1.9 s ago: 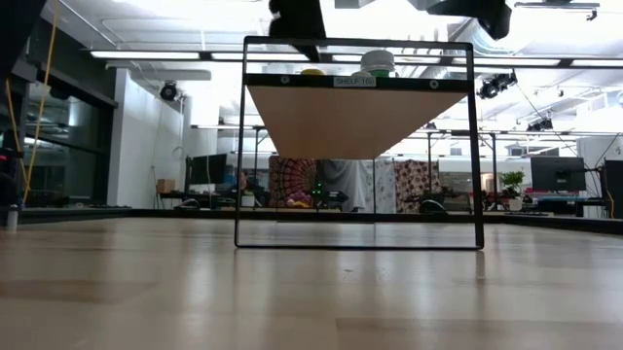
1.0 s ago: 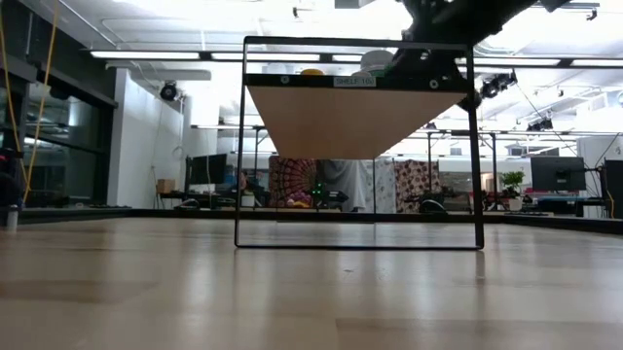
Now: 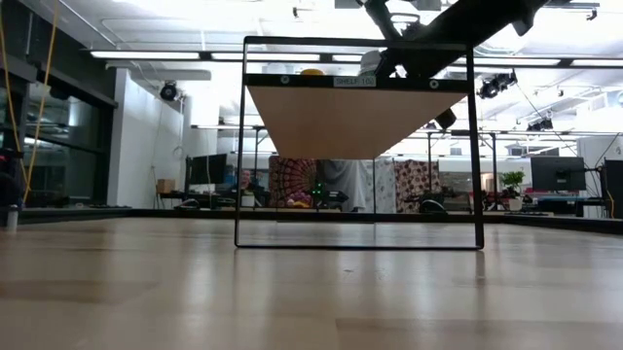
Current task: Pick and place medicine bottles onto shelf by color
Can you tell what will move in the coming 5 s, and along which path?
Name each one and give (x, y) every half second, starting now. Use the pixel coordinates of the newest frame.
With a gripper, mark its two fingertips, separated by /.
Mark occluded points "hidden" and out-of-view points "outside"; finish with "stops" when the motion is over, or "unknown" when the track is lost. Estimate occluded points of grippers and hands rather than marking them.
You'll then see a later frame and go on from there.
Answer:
robot's right gripper: (354, 103)/(354, 103) (351, 99)/(351, 99) outside outside outside outside outside outside outside outside outside

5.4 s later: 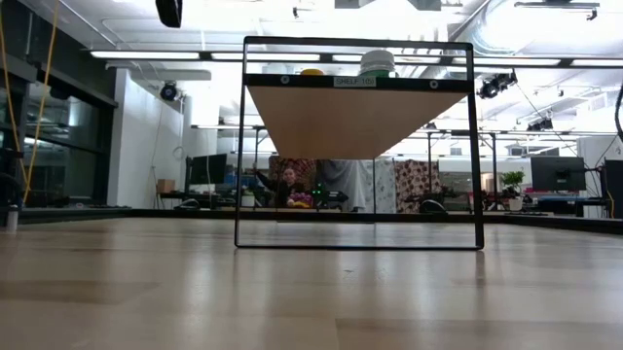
small white-capped bottle: hidden hidden (412, 49) (409, 75) (400, 77) (394, 78) stops
robot's right gripper: outside outside (407, 47)/(415, 56) (402, 87)/(411, 92) (396, 89)/(410, 96) (386, 89)/(406, 99) (388, 72)/(408, 86) (494, 44)/(493, 60) (480, 26)/(478, 43) outside outside

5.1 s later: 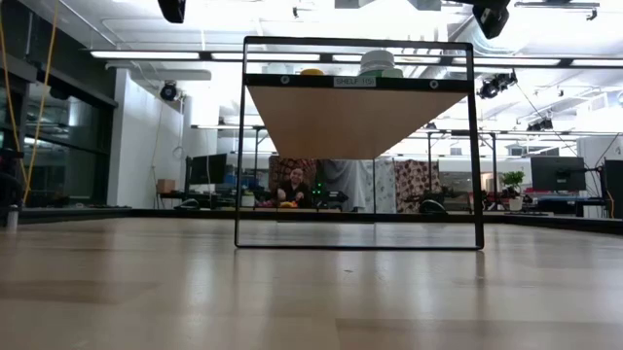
robot's left gripper: outside outside (57, 3)/outside outside outside outside outside outside outside outside (275, 39)/(272, 25)
robot's right gripper: outside outside outside (446, 8)/(446, 8) (447, 10)/(447, 10) (447, 10)/(447, 10) (447, 10)/(447, 10) (447, 10)/(447, 10) (447, 11)/(447, 11) (448, 13)/(448, 13) (446, 17)/(446, 17)

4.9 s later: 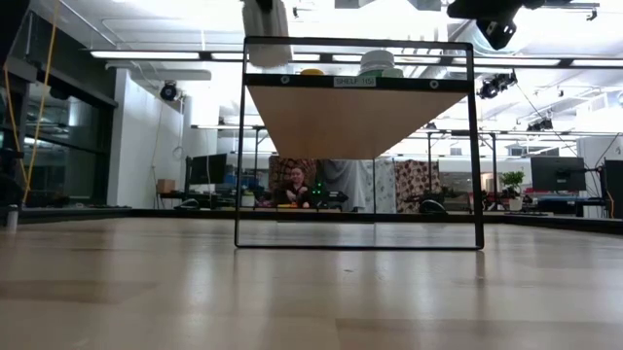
large white medicine bottle: (267, 29) (284, 47) (294, 54) (295, 57) (296, 60) stops
robot's left gripper: (269, 25)/(267, 7) (290, 63)/(286, 55) (302, 66)/(296, 58) (303, 69)/(296, 60) (305, 77)/(296, 68) (308, 79)/(297, 67) (307, 10)/outside outside outside outside outside
robot's right gripper: (447, 15)/(447, 15) (444, 20)/(444, 20) (444, 19)/(444, 19) (444, 20)/(444, 20) (444, 19)/(444, 20) (444, 19)/(444, 19) (444, 19)/(444, 19) (444, 19)/(444, 19) (444, 20)/(444, 20) outside outside

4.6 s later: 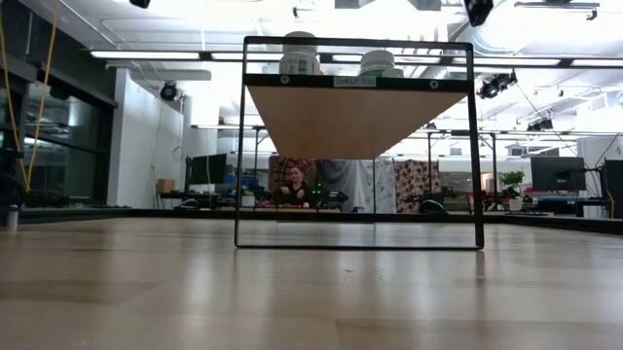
robot's left gripper: outside outside (85, 51)/outside outside outside outside outside outside outside outside outside
robot's right gripper: outside outside outside (431, 4)/(431, 4) (431, 5)/(431, 5) (431, 6)/(431, 6) (433, 10)/(433, 10) (433, 10)/(433, 10) (433, 11)/(433, 11) (434, 13)/(434, 13) (432, 16)/(432, 16)

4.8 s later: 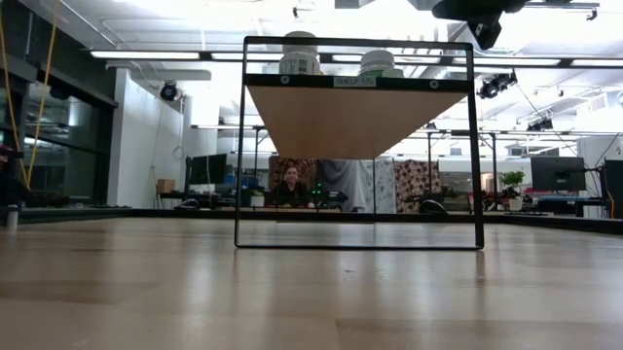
translucent blue bottle: hidden hidden hidden hidden hidden (316, 20) (319, 33) (322, 46) (302, 45) (303, 49) (305, 49)
robot's left gripper: outside outside outside outside (298, 32)/(294, 24) (319, 25)/(303, 24) (325, 48)/(306, 50) (330, 45)/(311, 47) (312, 46)/(291, 47) (312, 50)/(292, 50) (321, 46)/(291, 45)

